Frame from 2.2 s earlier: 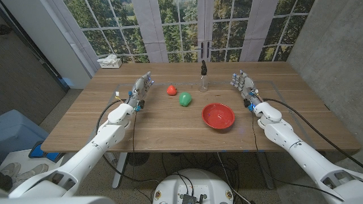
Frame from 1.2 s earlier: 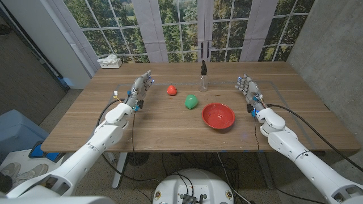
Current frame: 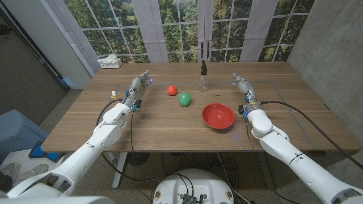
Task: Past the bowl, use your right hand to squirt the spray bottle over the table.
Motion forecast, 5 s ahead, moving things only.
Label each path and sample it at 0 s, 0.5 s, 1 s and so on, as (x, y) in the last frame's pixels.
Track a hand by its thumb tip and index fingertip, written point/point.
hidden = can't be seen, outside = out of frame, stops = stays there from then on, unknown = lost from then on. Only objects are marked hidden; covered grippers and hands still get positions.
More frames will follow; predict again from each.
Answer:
right robot hand: (235, 76)/(234, 74) (230, 76)/(232, 74) (225, 76)/(230, 74) (220, 78)/(226, 74) (215, 79)/(223, 74) (212, 79)/(220, 74) (209, 79)/(218, 73) (207, 78)/(216, 72) (205, 78)/(215, 71) (203, 77)/(214, 70) (202, 76)/(213, 69)

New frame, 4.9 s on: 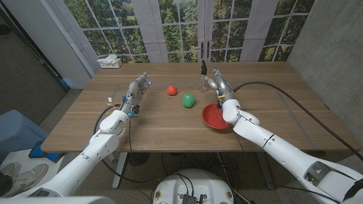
right robot hand: (202, 76)/(213, 69) (202, 75)/(214, 69) (201, 75)/(214, 69) (201, 75)/(212, 69) (201, 75)/(211, 69) (200, 76)/(209, 69) (198, 76)/(208, 68) (196, 77)/(206, 67) stops

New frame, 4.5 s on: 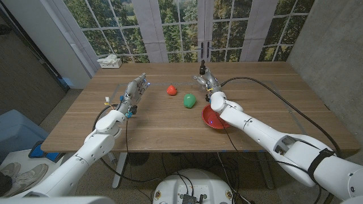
right robot hand: (194, 77)/(204, 67) (195, 75)/(204, 66) (197, 74)/(205, 65) (198, 73)/(204, 64) (199, 72)/(201, 64) (199, 73)/(199, 66) stops

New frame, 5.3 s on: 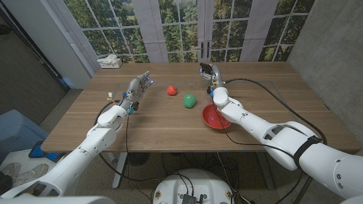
clear spray bottle with black trigger: (209, 78) (210, 76) (214, 73) (218, 71) (223, 71) (227, 72) (231, 75) (235, 78) (239, 80) (243, 83) (247, 86)
left robot hand: (144, 75)/(149, 71) (145, 75)/(149, 71) (145, 74)/(150, 71) (146, 73)/(151, 69) (148, 72)/(152, 68) (149, 71)/(153, 67) stops
right robot hand: (202, 74)/(201, 70) (203, 72)/(202, 67) (206, 69)/(206, 64) (211, 67)/(212, 62) (216, 66)/(217, 61) (220, 67)/(221, 61) (223, 69)/(225, 64) (227, 72)/(229, 66) (231, 75)/(233, 69) (235, 78)/(237, 71) (239, 80)/(241, 74)

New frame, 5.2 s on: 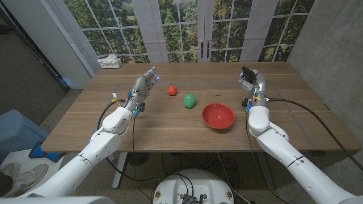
clear spray bottle with black trigger: (248, 87) (250, 89) (251, 91) (250, 92) (249, 93) (249, 95) (248, 96) (246, 97) (244, 98) stops
right robot hand: (240, 81)/(242, 74) (242, 84)/(244, 77) (243, 86)/(244, 79) (241, 88)/(242, 81) (239, 90)/(239, 83) (238, 93)/(237, 86) (236, 95)/(234, 88) (234, 97)/(231, 91) (232, 100)/(228, 94) stops

